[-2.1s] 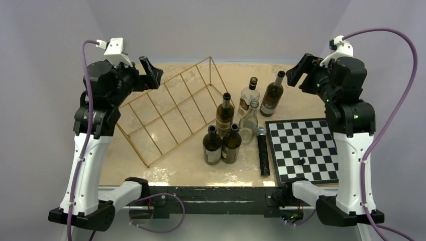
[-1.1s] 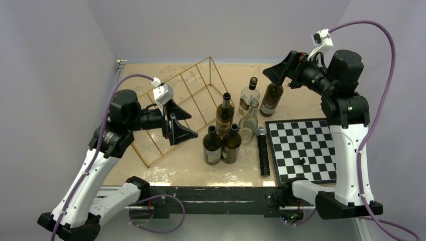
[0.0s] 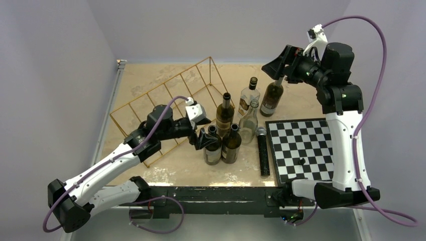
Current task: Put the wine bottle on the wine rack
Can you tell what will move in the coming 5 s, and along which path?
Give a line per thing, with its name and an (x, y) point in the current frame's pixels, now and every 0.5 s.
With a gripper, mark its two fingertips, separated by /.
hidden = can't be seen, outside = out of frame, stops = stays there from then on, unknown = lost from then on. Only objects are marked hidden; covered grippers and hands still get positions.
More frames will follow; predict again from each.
olive green wine bottle: (212, 146) (212, 146) (208, 143) (199, 137) (181, 132) (153, 135) (144, 138) stops
robot's left gripper: (211, 122)/(218, 139) (211, 122)/(218, 136) (216, 126)/(218, 131) (204, 118)/(208, 123) (178, 102)/(185, 104) (140, 110)/(147, 109) (130, 113)/(137, 111) (125, 116)/(131, 114) (122, 118)/(128, 114) (121, 117)/(127, 113) (119, 117)/(125, 113)
robot's right gripper: (263, 67)/(280, 69) (264, 70)/(282, 73) (264, 70)/(283, 74) (264, 71)/(282, 75) (281, 73)/(302, 81) (293, 76)/(314, 86) stops

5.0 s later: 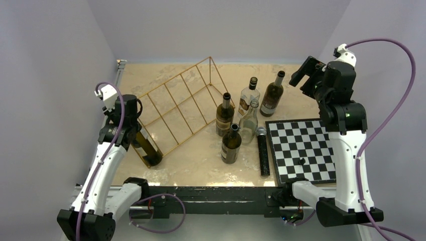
dark wine bottle with white label: (231, 144) (231, 144) (231, 144) (231, 144) (231, 144) (231, 144) (231, 144) (228, 146) (215, 141) (191, 130) (170, 125)
robot's left gripper: (119, 117)/(125, 113) (120, 119)/(128, 114) (109, 104)/(130, 95) (171, 91)/(184, 103) (219, 111)/(223, 130) (230, 117)/(234, 136) (236, 125)/(238, 137) (238, 128)/(239, 134) (220, 122)/(223, 128) (187, 101)/(193, 105) (160, 103)/(168, 104)
robot's right gripper: (294, 75)/(315, 85) (292, 75)/(313, 85) (287, 70)/(309, 78) (272, 75)/(292, 77) (272, 76)/(291, 77) (273, 79)/(293, 81) (273, 81)/(293, 84) (273, 82)/(293, 85) (273, 82)/(294, 86) (276, 77)/(296, 82) (266, 80)/(282, 77)

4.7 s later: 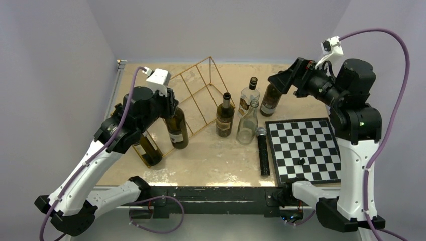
dark wine bottle with white label: (176, 124) (164, 126) (158, 129) (159, 129) (158, 128) stops
robot's left gripper: (170, 99)/(177, 101) (151, 104)/(158, 104) (143, 105)/(150, 104) (144, 107)/(150, 105) (144, 105)/(150, 103) (142, 105)/(148, 102) (139, 106)/(150, 102) (136, 100)/(155, 93) (166, 93)/(182, 94) (209, 96)/(218, 111) (225, 93)/(233, 108)
robot's right gripper: (270, 78)/(288, 78) (265, 80)/(282, 76) (266, 80)/(283, 77) (265, 80)/(282, 78) (265, 80)/(282, 78) (265, 76)/(282, 77) (266, 73)/(283, 76) (265, 73)/(283, 76) (261, 74)/(276, 76) (257, 80)/(269, 80) (258, 85)/(271, 83)

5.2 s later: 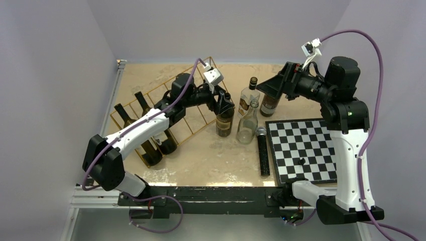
wine bottle with brown label: (225, 116) (224, 117) (216, 120) (199, 120) (181, 122) (176, 118) (175, 118) (174, 118) stops
robot's left gripper: (226, 92)/(234, 104) (230, 98)/(233, 102) (220, 100)/(224, 104) (195, 96)/(200, 99) (176, 96)/(182, 97) (164, 91)/(170, 91) (163, 96)/(168, 94) (160, 96)/(166, 94) (157, 97)/(164, 95) (154, 97)/(169, 93) (175, 84)/(191, 87)
robot's right gripper: (258, 86)/(270, 85) (256, 87)/(268, 85) (256, 86)/(268, 86) (255, 85)/(267, 86) (255, 85)/(267, 86) (256, 87)/(268, 87) (256, 87)/(268, 87) (256, 87)/(268, 88) (255, 86)/(268, 88) (256, 87)/(268, 89) (258, 91)/(273, 93)

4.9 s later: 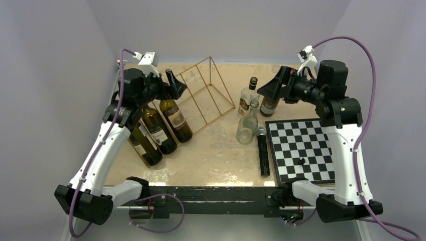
clear glass bottle: (248, 124) (248, 124) (248, 124) (248, 124) (249, 127) (245, 126) (225, 117) (201, 106) (194, 105) (192, 106) (192, 108)
robot's left gripper: (169, 84)/(186, 86) (219, 96)/(228, 109) (246, 101)/(252, 118) (254, 107)/(258, 118) (255, 107)/(258, 112) (250, 106)/(253, 112) (229, 98)/(234, 103) (196, 82)/(203, 84) (185, 81)/(192, 82) (182, 85)/(188, 84) (180, 86)/(186, 85)
robot's right gripper: (258, 90)/(273, 92) (265, 92)/(283, 95) (268, 92)/(287, 96) (267, 90)/(285, 93) (266, 90)/(285, 94) (266, 90)/(284, 93) (266, 88)/(284, 93) (266, 90)/(284, 94) (266, 92)/(284, 96) (267, 95)/(285, 99) (267, 96)/(285, 100)

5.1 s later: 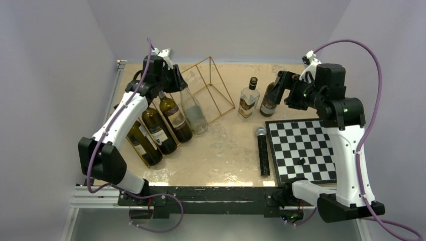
clear liquor bottle with gold label: (249, 100) (249, 100) (249, 100) (249, 100) (249, 100) (249, 100) (249, 100) (249, 100) (245, 101) (227, 101) (214, 93)
robot's left gripper: (180, 86)/(186, 85) (175, 85)/(183, 84) (173, 86)/(183, 85) (183, 83)/(196, 83) (233, 86)/(241, 98) (246, 79)/(256, 92) (251, 81)/(259, 90) (253, 82)/(257, 85) (247, 83)/(251, 87) (225, 74)/(230, 76) (211, 71)/(216, 73)

